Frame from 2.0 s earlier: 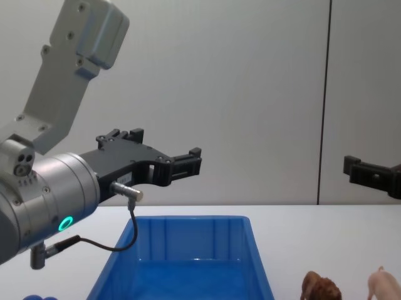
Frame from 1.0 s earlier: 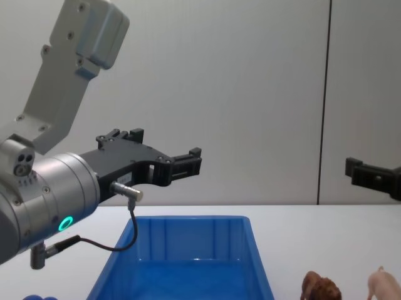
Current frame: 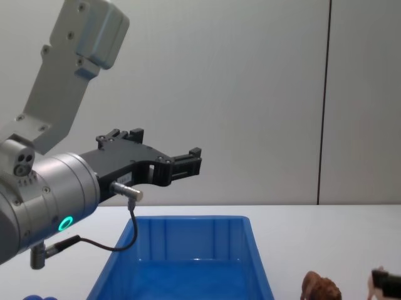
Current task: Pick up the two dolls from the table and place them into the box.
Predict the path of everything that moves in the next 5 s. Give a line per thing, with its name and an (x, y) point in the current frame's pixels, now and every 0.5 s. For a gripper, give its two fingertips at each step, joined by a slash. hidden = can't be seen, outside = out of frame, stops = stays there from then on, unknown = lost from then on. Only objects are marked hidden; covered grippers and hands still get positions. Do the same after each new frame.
pink toy pig: (387, 291) (383, 291) (380, 285) (379, 255) (339, 233) (289, 213) (225, 220) (150, 288) (142, 287) stops
right gripper: (377, 279)/(400, 257) outside outside (364, 271)/(387, 261) (324, 255)/(346, 245) (275, 235)/(295, 225) (226, 223)/(248, 211) (205, 233)/(241, 213) (233, 236)/(275, 213) (270, 249)/(313, 226) (293, 272)/(337, 248)

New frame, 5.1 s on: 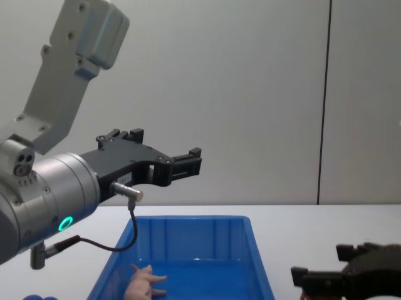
brown toy lion: (321, 292) (318, 280) (315, 268) (311, 255) (293, 192) (258, 210) (220, 269) (197, 295) stops
left gripper: (138, 135)/(196, 155) (138, 135)/(196, 155) (138, 135)/(196, 155) (138, 135)/(196, 155) (138, 135)/(196, 155) (138, 135)/(196, 155) (138, 135)/(196, 155) (138, 135)/(196, 155) (120, 143)/(179, 163) (74, 163)/(136, 183) (28, 189)/(93, 209)
right gripper: (297, 276)/(342, 253) (301, 276)/(337, 256) (305, 275)/(331, 260) (309, 275)/(326, 264) (289, 212)/(306, 202) (254, 205)/(277, 192) (230, 225)/(264, 206) (247, 235)/(289, 210) (278, 240)/(320, 215) (290, 243)/(331, 217) (299, 245)/(340, 219)

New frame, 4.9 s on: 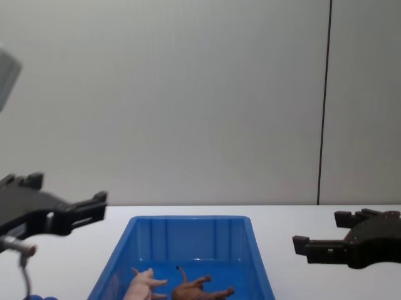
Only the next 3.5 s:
blue rounded toy: (39, 299) (39, 299) (39, 299) (39, 299) (39, 299) (47, 285) (86, 228) (109, 193)
left gripper: (38, 179)/(101, 199) (7, 224)/(71, 242) (6, 258)/(67, 275) (14, 284)/(68, 296) (20, 298)/(54, 299) (30, 285)/(62, 289) (72, 226)/(104, 234) (97, 191)/(128, 201)

